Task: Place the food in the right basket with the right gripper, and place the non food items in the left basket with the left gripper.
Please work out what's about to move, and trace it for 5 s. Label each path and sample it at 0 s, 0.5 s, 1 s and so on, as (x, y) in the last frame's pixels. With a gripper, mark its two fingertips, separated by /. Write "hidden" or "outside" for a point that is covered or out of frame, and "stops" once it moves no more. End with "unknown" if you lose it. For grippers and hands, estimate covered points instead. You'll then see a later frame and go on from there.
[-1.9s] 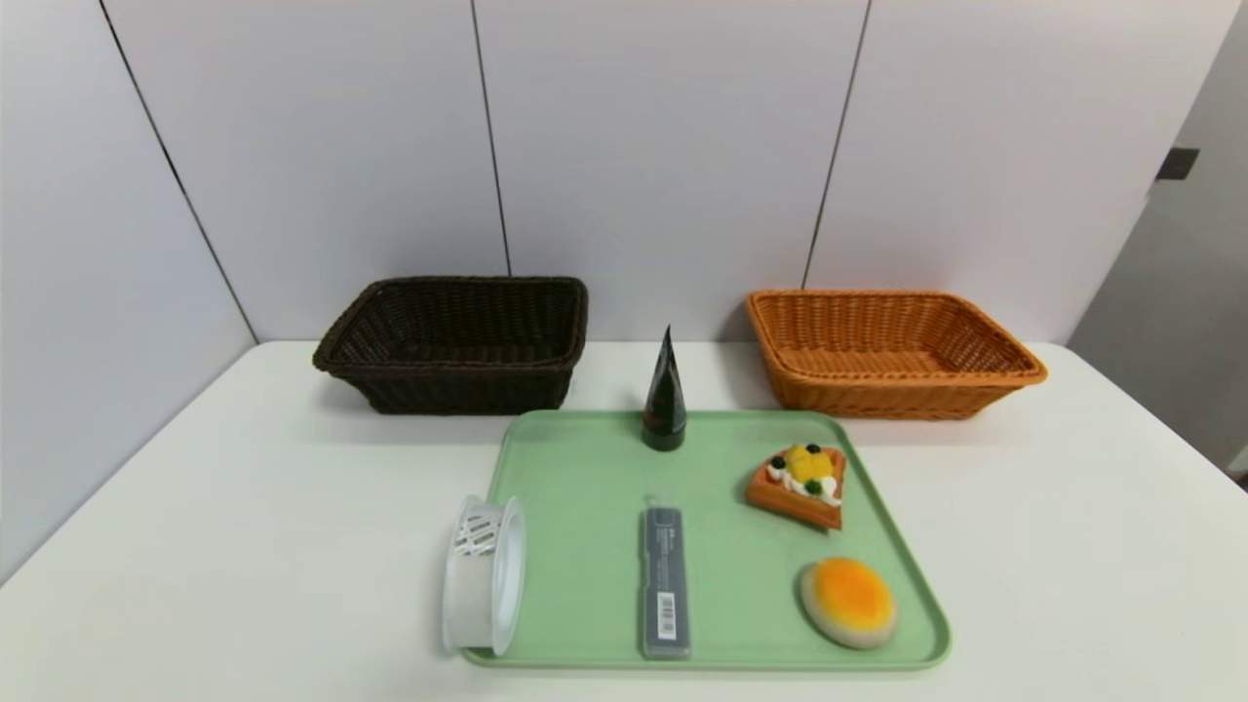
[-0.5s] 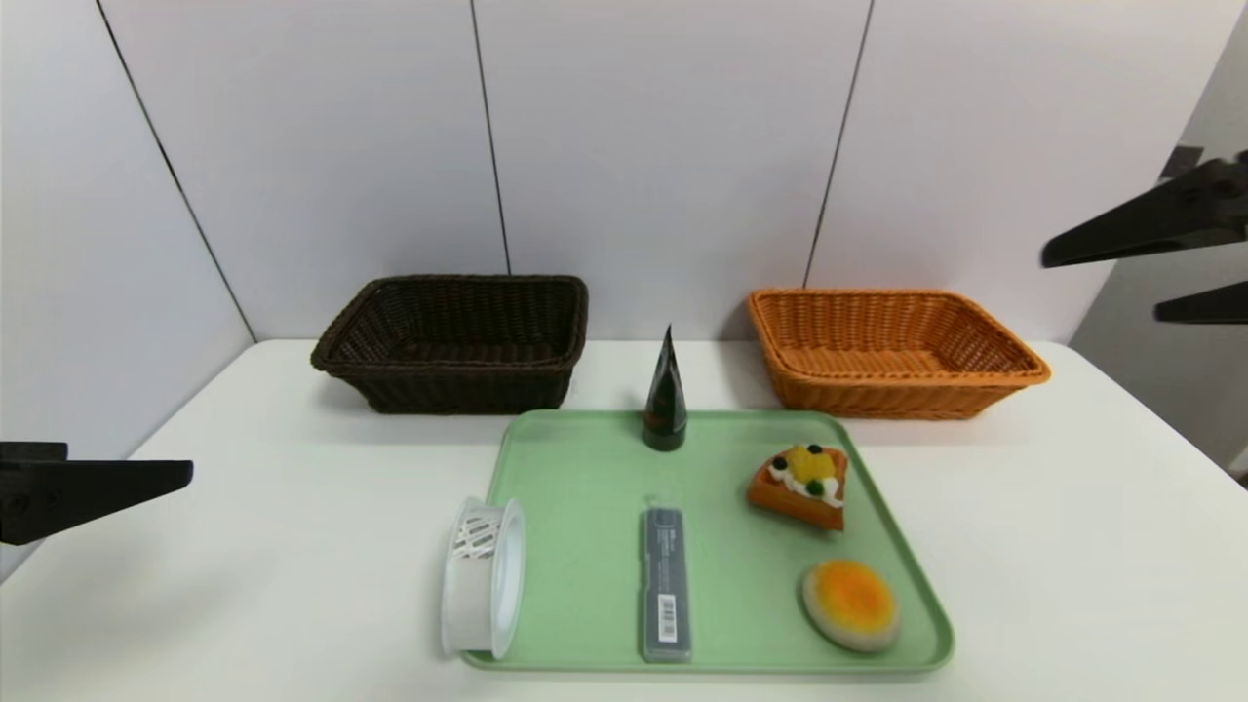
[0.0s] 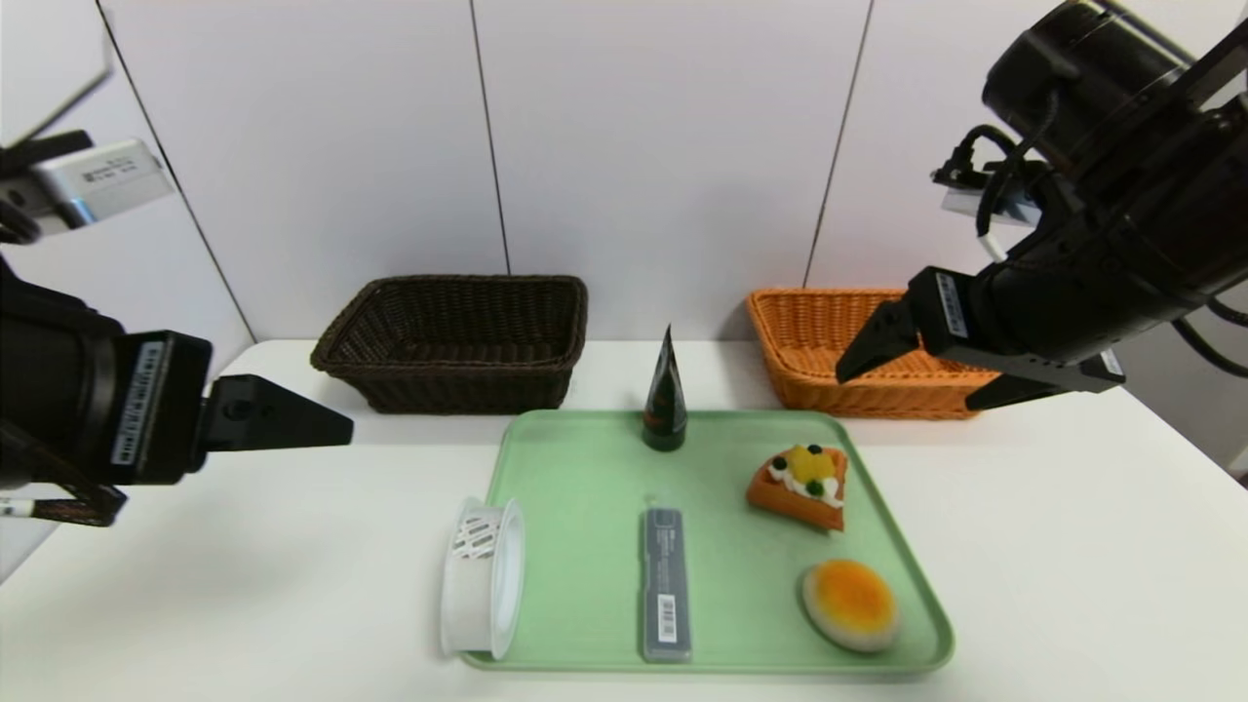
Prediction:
white tape spool: (484, 575) (484, 575) (484, 575) (484, 575) (484, 575) (484, 575) (484, 575) (504, 534) (480, 428) (403, 265) (383, 242)
left gripper: (353, 429)/(244, 413) (422, 467)/(304, 448) (491, 504)/(365, 483) (547, 542)/(418, 519) (556, 570)/(424, 548) (551, 583)/(425, 560) (511, 577)/(454, 567) (529, 531)/(473, 521) (507, 426)/(448, 418) (433, 270)/(376, 267) (404, 245)/(361, 247)
right gripper: (839, 376)/(967, 404) (828, 392)/(958, 419) (818, 408)/(949, 434) (810, 421)/(942, 447) (814, 419)/(949, 447) (817, 425)/(954, 452) (821, 427)/(957, 454) (827, 423)/(964, 452) (834, 415)/(972, 445) (839, 402)/(979, 435) (829, 395)/(965, 430)

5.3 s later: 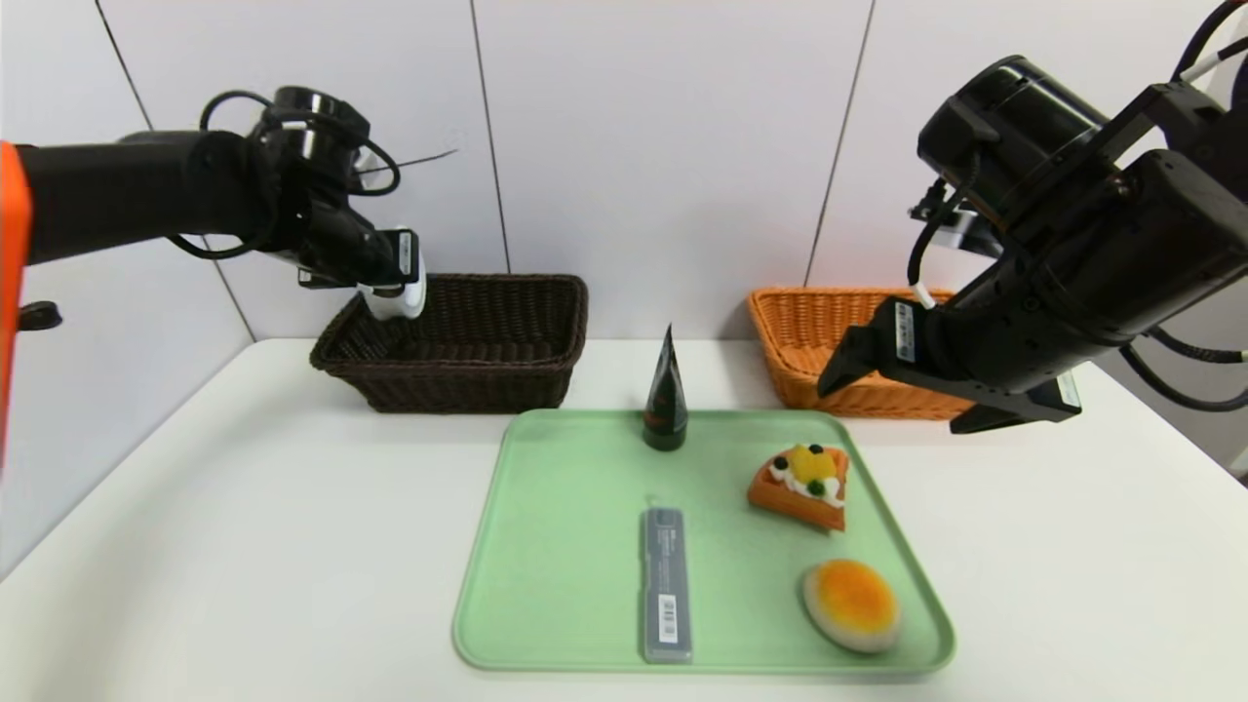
white tape spool: (394, 279) (399, 315) (398, 324) stops
left gripper: (413, 279)/(374, 281) (417, 315)/(380, 317) (416, 324)/(377, 325) (419, 315)/(369, 317) (418, 295)/(345, 298) (398, 297)/(295, 294) (335, 418)/(219, 404) (297, 491)/(172, 471) (289, 514)/(161, 490) stops
right gripper: (819, 392)/(952, 427) (815, 399)/(948, 433) (811, 402)/(942, 435) (812, 403)/(943, 436) (823, 404)/(956, 436) (840, 410)/(980, 444) (800, 427)/(927, 469) (768, 444)/(882, 488) (758, 452)/(862, 492) (760, 460)/(851, 493) (762, 467)/(840, 493)

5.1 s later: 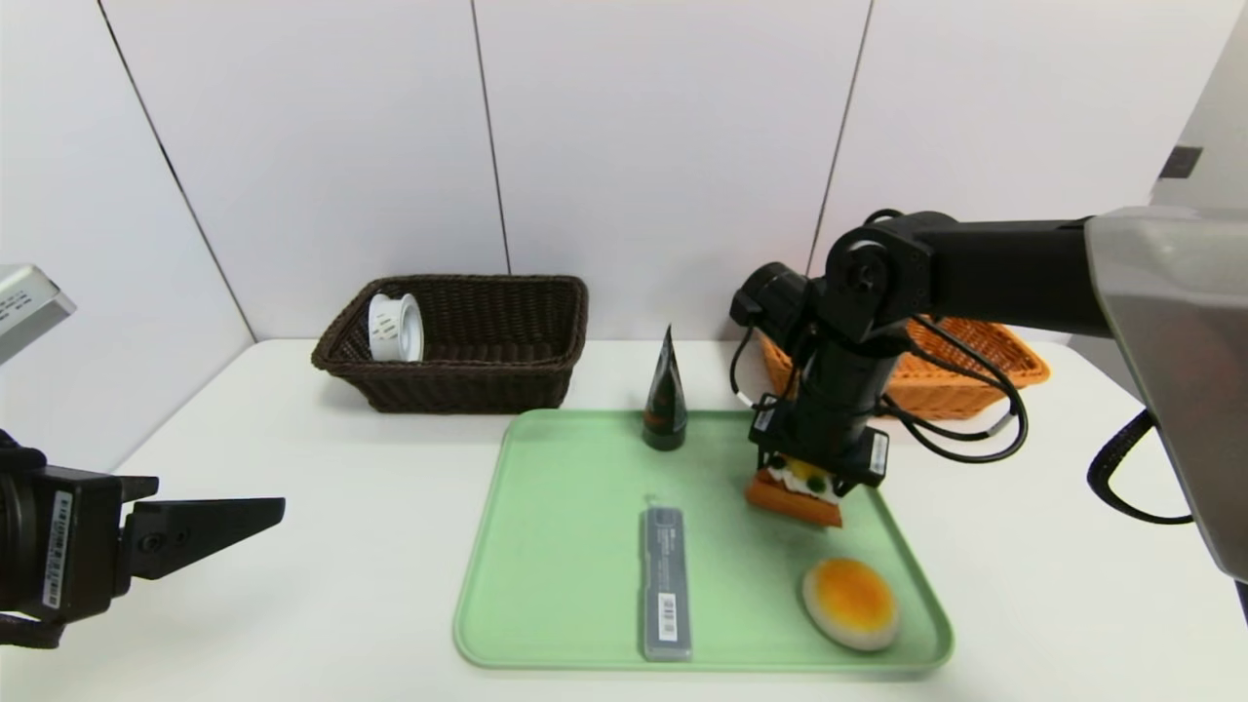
toy fruit waffle slice: (798, 484) (814, 462) (850, 345) (866, 281) (846, 318) (841, 330) (836, 342) (835, 348) stops
left gripper: (285, 509)/(160, 486) (274, 518)/(149, 491) (275, 532)/(152, 505) (271, 546)/(146, 515) (265, 544)/(142, 513) (266, 542)/(143, 512) (267, 541)/(144, 511) (265, 543)/(142, 512) (260, 547)/(139, 514) (256, 551)/(135, 516) (251, 552)/(130, 517)
right gripper: (762, 468)/(839, 493) (781, 439)/(859, 466) (813, 320)/(891, 347) (845, 258)/(901, 289) (829, 298)/(876, 328) (826, 302)/(881, 339) (824, 305)/(887, 350) (833, 336)/(917, 385) (849, 385)/(964, 434) (865, 435)/(1011, 483) (845, 485)/(994, 528)

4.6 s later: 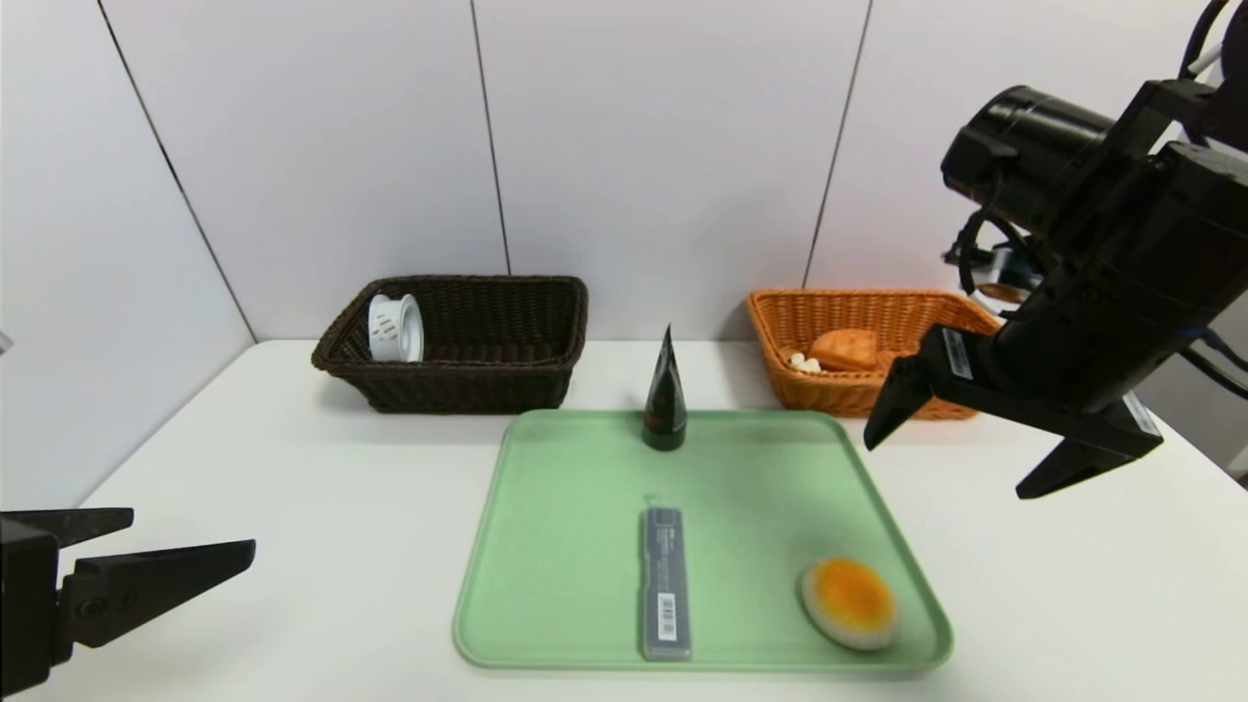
round orange-topped bun: (848, 603) (848, 603) (848, 603) (848, 603) (851, 604) (861, 508) (874, 378) (886, 258) (899, 289) (912, 317) (927, 331)
left gripper: (255, 552)/(135, 517) (250, 553)/(129, 517) (245, 553)/(124, 517) (240, 554)/(119, 517) (240, 554)/(119, 517) (247, 554)/(127, 517) (258, 554)/(138, 517) (268, 552)/(150, 515) (287, 530)/(173, 497) (303, 512)/(191, 481) (304, 507)/(191, 476)
right gripper: (868, 445)/(1020, 493) (840, 495)/(988, 537) (812, 546)/(956, 580) (787, 593)/(925, 620) (806, 597)/(903, 615) (828, 502)/(902, 517) (852, 371)/(910, 385) (875, 249)/(917, 263) (891, 274)/(923, 294) (905, 298)/(932, 321) (904, 307)/(950, 335)

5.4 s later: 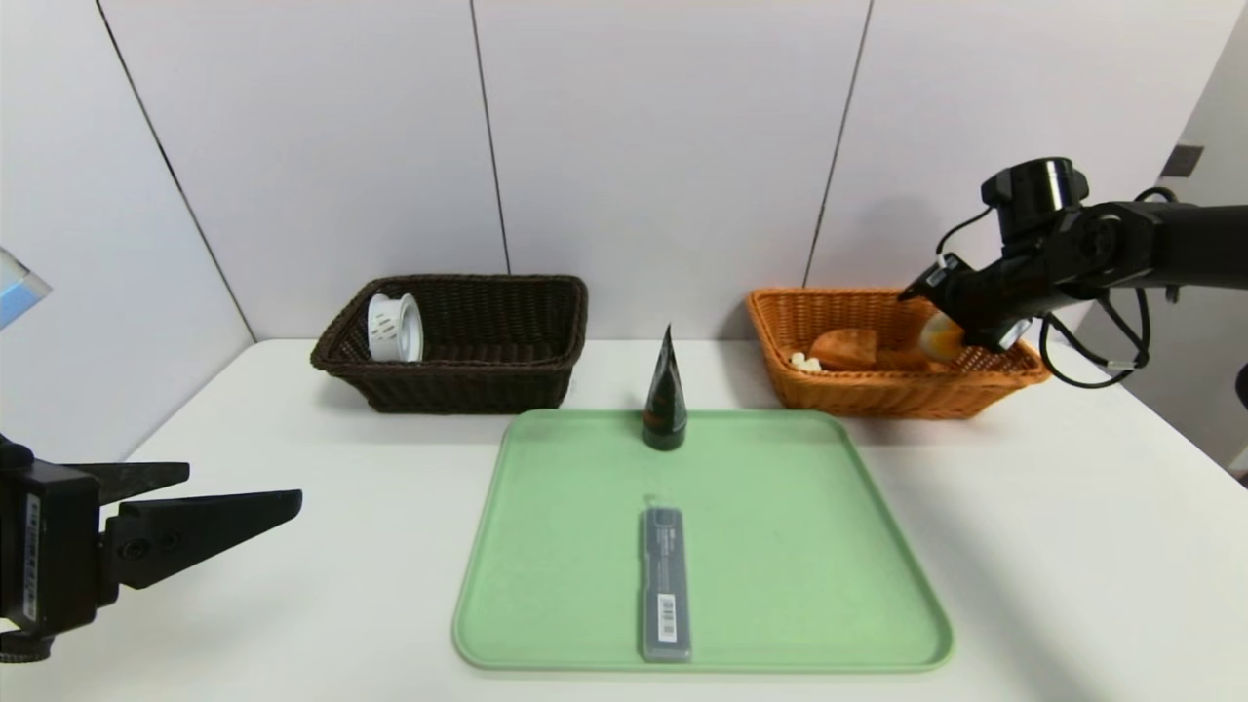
left gripper: (302, 501)/(189, 470) (300, 503)/(188, 472) (299, 506)/(187, 475) (300, 515)/(189, 482) (294, 511)/(185, 480) (355, 484)/(240, 471) (527, 483)/(404, 474) (689, 514)/(560, 499) (762, 560)/(632, 539) (754, 577)/(634, 556) (729, 559)/(615, 544)
right gripper: (897, 298)/(967, 345) (895, 296)/(969, 345) (891, 295)/(969, 344) (875, 302)/(957, 336) (872, 291)/(955, 318) (930, 318)/(1049, 355) (1055, 446)/(1190, 496) (1149, 566)/(1246, 629) (1175, 621)/(1246, 689) (1170, 634)/(1246, 700) (1163, 622)/(1246, 690)

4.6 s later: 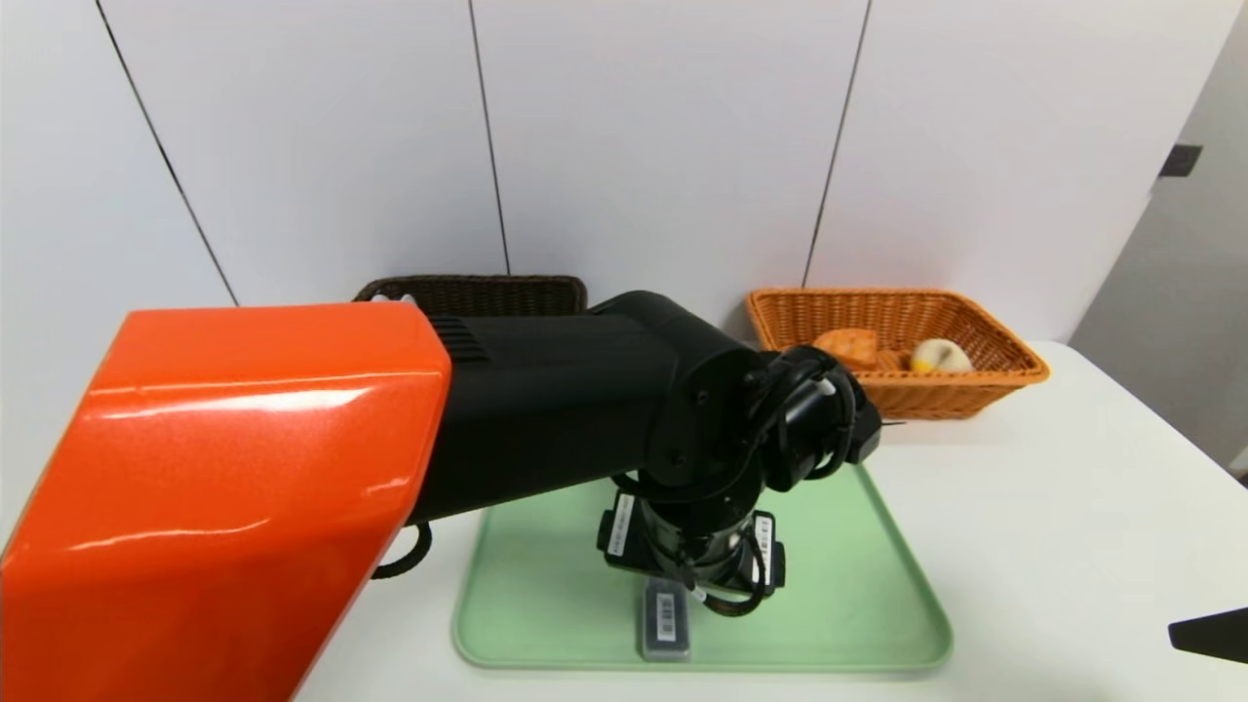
flat grey plastic case: (665, 579) (665, 579) (665, 579) (665, 579) (665, 577) (657, 551) (568, 369) (495, 260) (469, 289) (470, 318) (480, 337)
left gripper: (753, 577)/(634, 556) (725, 556)/(612, 542) (721, 562)/(612, 548) (716, 571)/(618, 558) (688, 565)/(642, 559) (682, 536)/(636, 531) (590, 356)/(547, 355) (513, 247)/(475, 252) (486, 275)/(452, 281) (486, 305)/(455, 309) (492, 317)/(455, 322)
right gripper: (1170, 634)/(1246, 700) (1162, 620)/(1246, 688) (1156, 618)/(1246, 686) (1144, 606)/(1246, 675) (1139, 604)/(1246, 673) (1139, 605)/(1246, 673) (1135, 616)/(1246, 684) (1132, 622)/(1246, 690) (1131, 620)/(1246, 689) (1134, 613)/(1246, 681) (1138, 610)/(1246, 679)

